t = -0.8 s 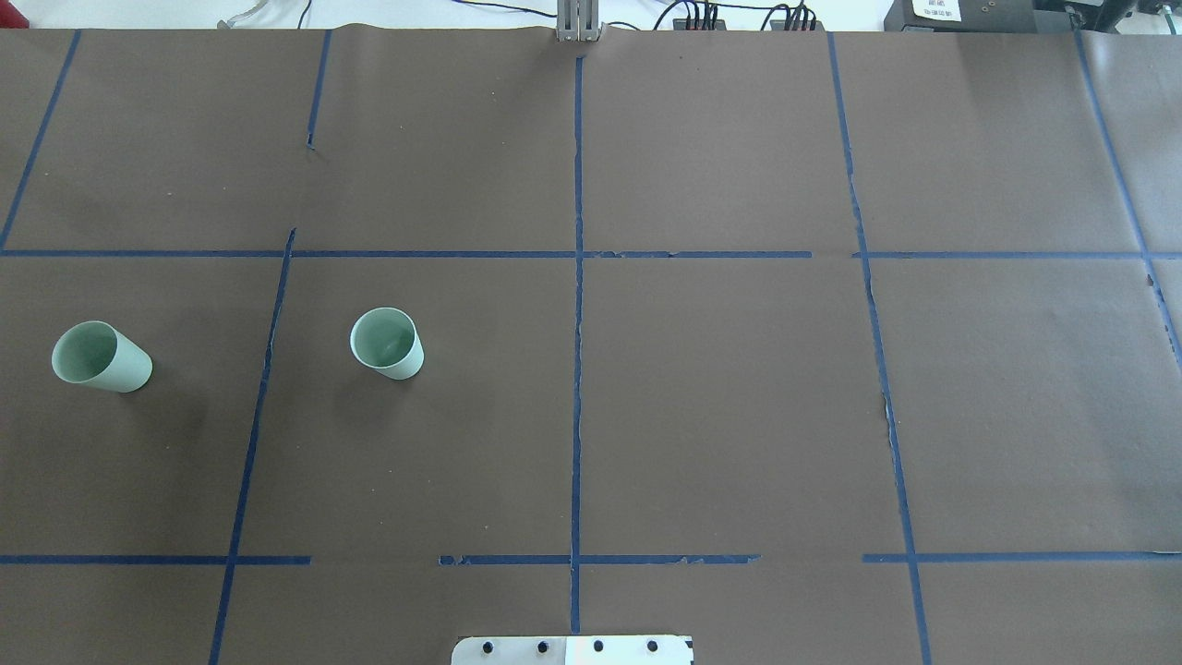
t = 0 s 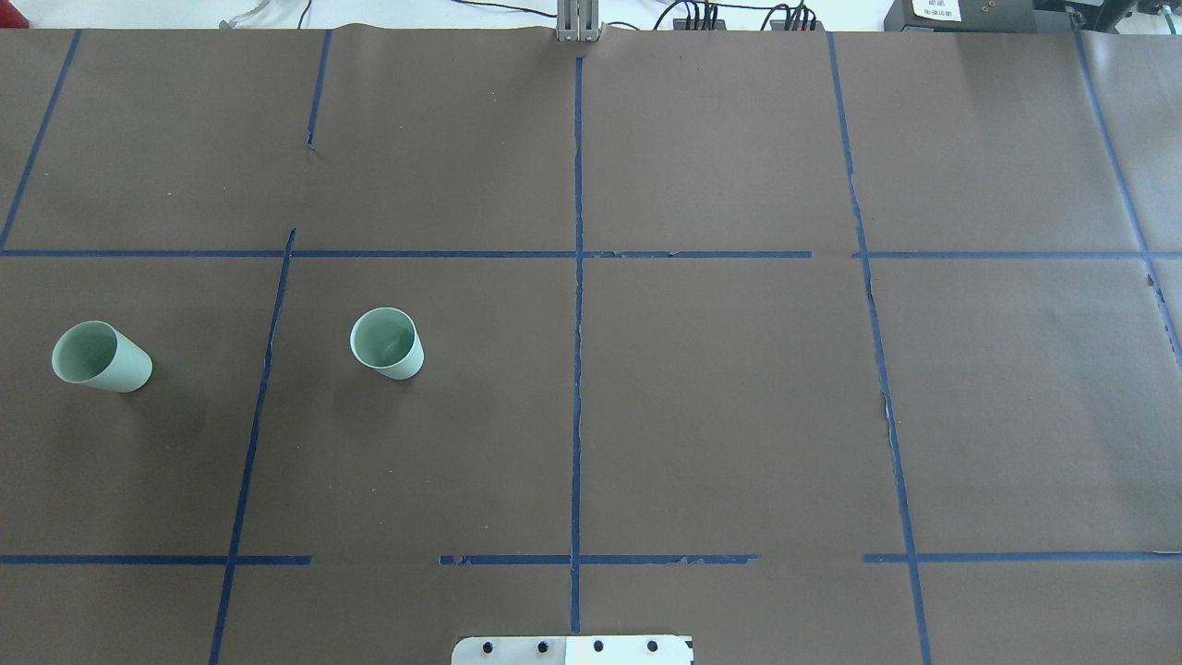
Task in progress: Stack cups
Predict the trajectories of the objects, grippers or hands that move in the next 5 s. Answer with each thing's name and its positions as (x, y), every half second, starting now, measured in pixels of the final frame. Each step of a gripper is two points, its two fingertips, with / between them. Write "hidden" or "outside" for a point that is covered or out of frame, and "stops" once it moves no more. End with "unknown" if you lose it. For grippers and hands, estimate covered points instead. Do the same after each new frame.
pale green cup: (100, 357) (100, 357) (100, 357) (100, 357) (100, 357) (100, 357) (91, 328) (115, 270) (195, 256) (285, 281) (350, 305)
robot's left gripper: outside outside outside/(35, 302) (8, 338)/(78, 336) (30, 353)/(96, 353) (68, 359)/(81, 359) (61, 332)/(63, 332) (63, 266)/(66, 265) (193, 272)/(196, 272) (293, 300)/(295, 299) (321, 320)/(324, 319)

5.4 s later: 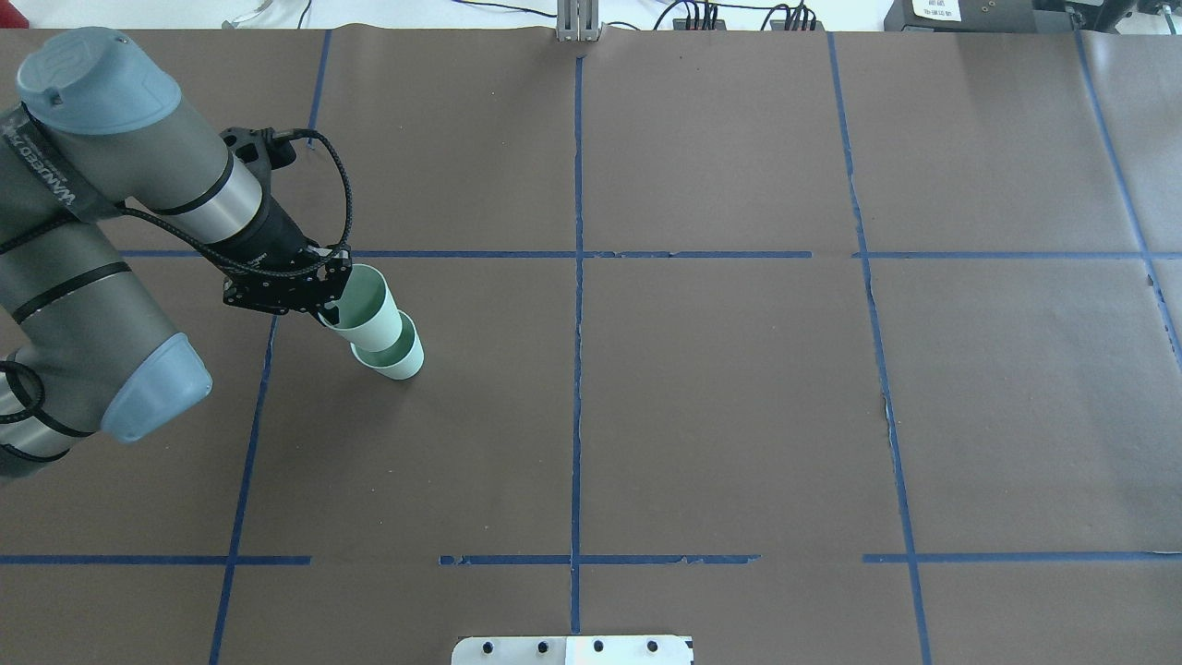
pale green cup: (360, 308) (368, 312) (375, 317) (377, 325) (379, 333) stops
robot's left gripper: (331, 319)/(334, 318) (335, 317)/(338, 317) (318, 319)/(360, 308) (278, 294)/(354, 275) (136, 208)/(214, 204) outside outside outside stops

